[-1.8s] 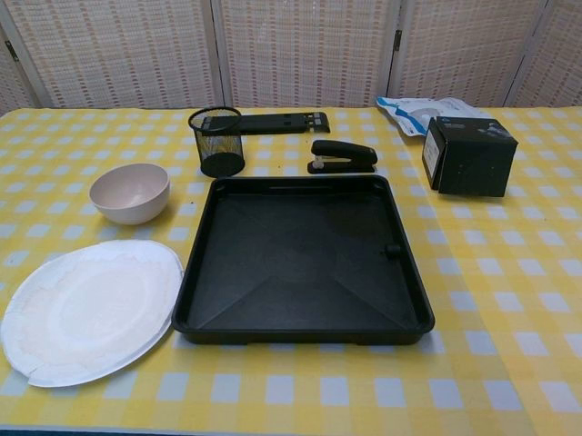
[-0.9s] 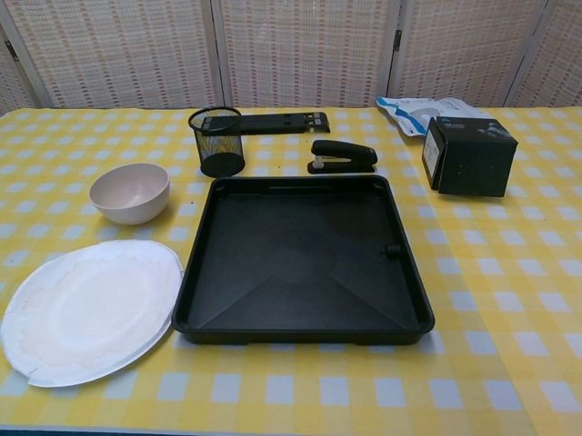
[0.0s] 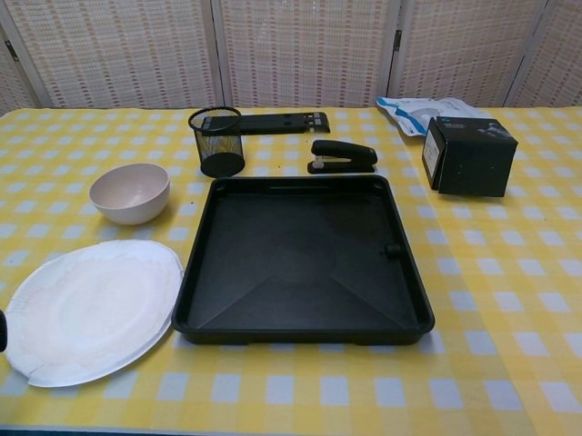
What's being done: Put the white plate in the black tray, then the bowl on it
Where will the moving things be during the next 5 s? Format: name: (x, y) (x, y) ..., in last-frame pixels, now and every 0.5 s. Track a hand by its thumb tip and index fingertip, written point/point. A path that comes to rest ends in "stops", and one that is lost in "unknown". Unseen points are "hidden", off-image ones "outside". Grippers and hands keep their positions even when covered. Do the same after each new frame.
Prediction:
white paper plate: (93, 312) (93, 312) (93, 312) (94, 309) (98, 303) (98, 282) (74, 246) (55, 215) (51, 194) (111, 197) (208, 201)
five-fingered robot hand: (0, 393)/(2, 350) (40, 395)/(61, 354) (66, 393)/(85, 354) (73, 386)/(91, 348) (77, 371)/(90, 342) (66, 333)/(73, 325) (32, 268)/(35, 262) outside outside (54, 183)/(60, 177) (148, 176)/(153, 170)

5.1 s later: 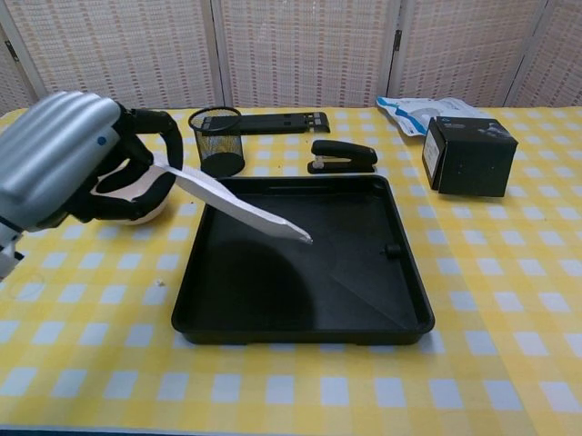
white paper plate: (228, 202) (276, 207) (311, 217) (323, 241) (320, 261) stops
pale pink bowl: (130, 193) (130, 193) (130, 193) (130, 193) (130, 193) (130, 193) (130, 193) (130, 193) (135, 189) (162, 175) (212, 173)
five-fingered robot hand: (172, 174)/(176, 168) (230, 183)/(235, 176) (263, 214)/(272, 207) (271, 258)/(294, 211) (254, 294)/(290, 205) (156, 213)/(169, 183) (126, 200)/(135, 182) (129, 209)/(136, 192) (131, 213)/(136, 199) (147, 204)/(150, 193) (190, 207)/(191, 196)

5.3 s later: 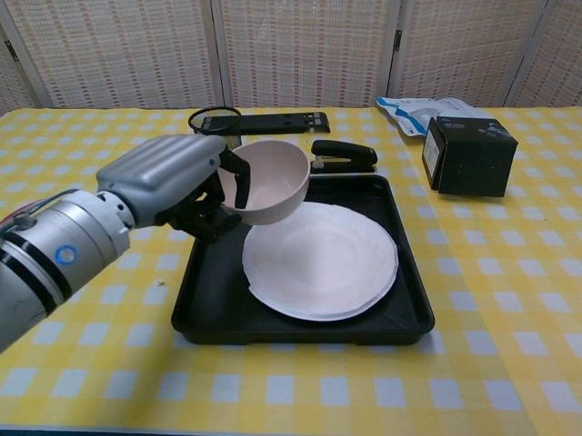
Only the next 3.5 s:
pale pink bowl: (264, 183) (330, 206) (350, 221) (343, 226) (331, 231) stops
five-fingered robot hand: (239, 218)/(239, 207) (305, 243)/(306, 232) (325, 256)/(326, 247) (318, 261)/(320, 252) (308, 261)/(316, 248) (300, 252)/(322, 211) (218, 213)/(249, 135) (112, 173)/(141, 87)

